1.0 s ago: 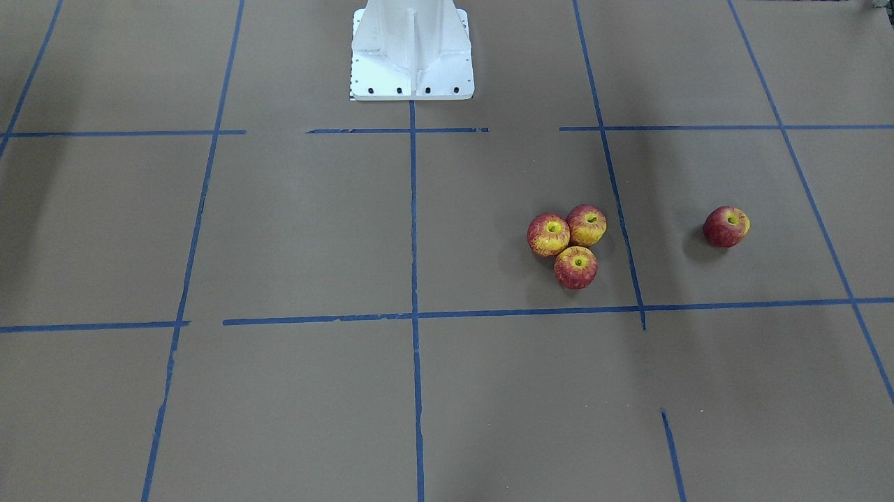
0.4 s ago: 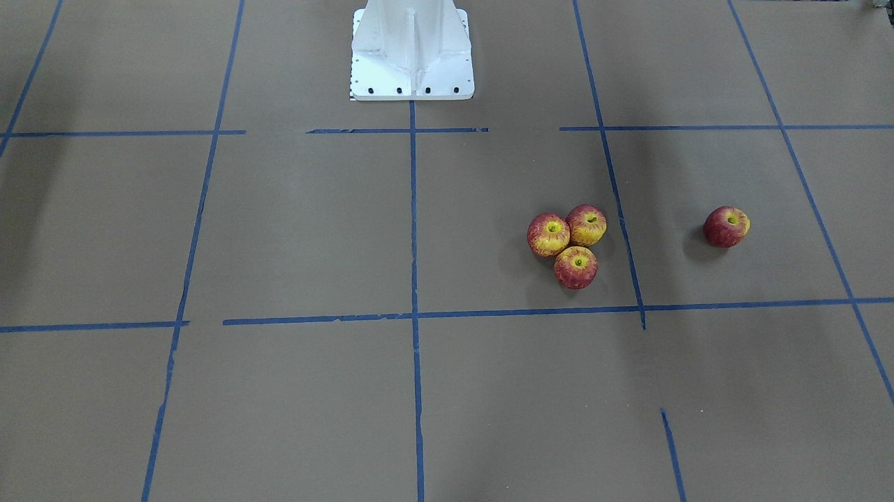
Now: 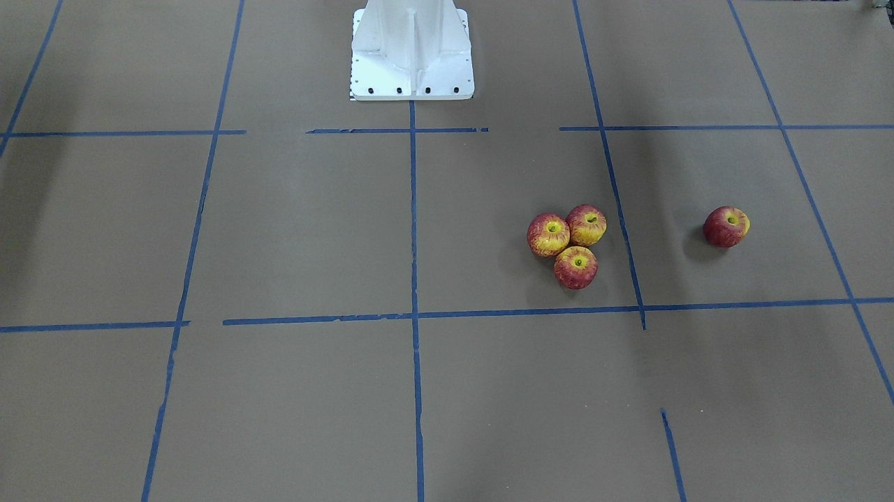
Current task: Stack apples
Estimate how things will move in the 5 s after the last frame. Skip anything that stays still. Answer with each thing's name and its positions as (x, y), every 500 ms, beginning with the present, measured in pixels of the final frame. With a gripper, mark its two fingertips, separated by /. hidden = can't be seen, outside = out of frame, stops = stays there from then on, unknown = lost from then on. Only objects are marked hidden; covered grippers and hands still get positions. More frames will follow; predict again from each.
red apple: (726, 227) (726, 227) (726, 227) (726, 227) (726, 227) (725, 227) (708, 218) (666, 218) (622, 218) (578, 219) (579, 221)
robot's left gripper: outside outside/(859, 185) (805, 215)/(757, 216) (758, 221)/(713, 224) (750, 223)/(706, 226) (749, 225)/(707, 228) (727, 219)/(692, 220) (681, 222)/(646, 225) (608, 216)/(573, 221) (596, 217)/(562, 222) (597, 218)/(562, 223)

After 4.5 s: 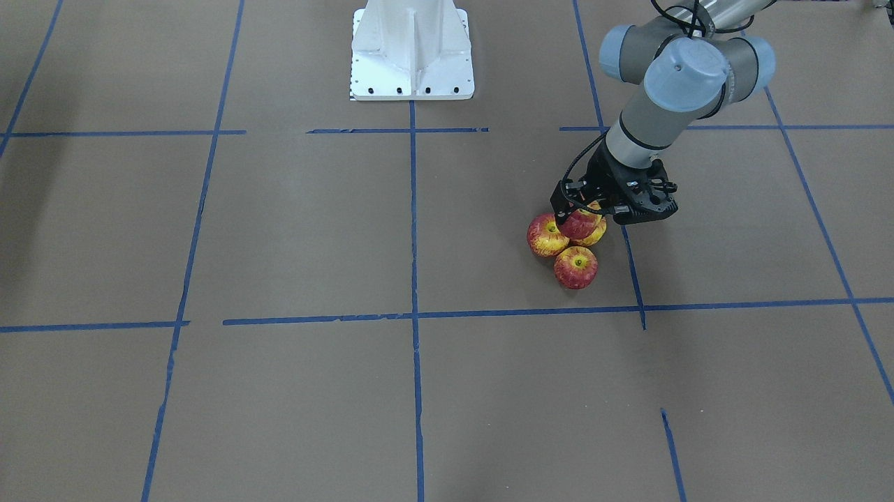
robot's left gripper: (596, 217)/(562, 222) (597, 218)/(562, 223) (598, 221)/(563, 226) (599, 224)/(564, 229) (605, 221)/(561, 228) (674, 217)/(623, 220) (837, 199)/(777, 199) outside outside outside outside

